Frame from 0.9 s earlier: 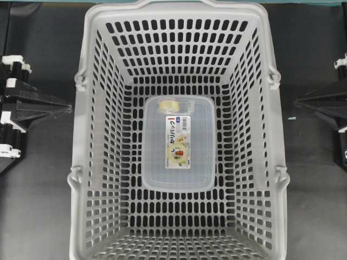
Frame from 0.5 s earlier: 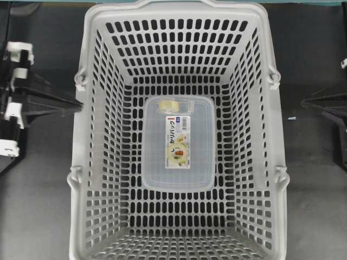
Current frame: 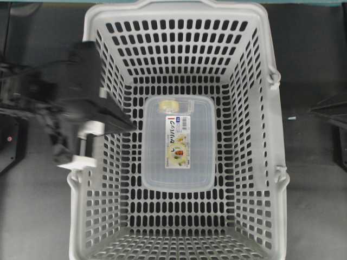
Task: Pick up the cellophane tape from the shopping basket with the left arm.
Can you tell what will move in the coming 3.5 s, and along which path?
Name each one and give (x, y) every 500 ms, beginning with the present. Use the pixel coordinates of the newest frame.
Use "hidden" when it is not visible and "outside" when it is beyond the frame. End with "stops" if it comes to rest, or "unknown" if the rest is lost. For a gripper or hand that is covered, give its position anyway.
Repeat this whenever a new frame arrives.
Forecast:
yellowish cellophane tape roll: (177, 153) (177, 153) (177, 153) (177, 153) (178, 152) (180, 146) (182, 139) (184, 135)
robot's left gripper: (129, 123) (164, 138) (177, 147) (180, 152) (179, 150) (179, 150) (180, 137) (183, 133)
robot's right gripper: (338, 104) (339, 104) (342, 106) (344, 105) (344, 105) (345, 105) (345, 105) outside

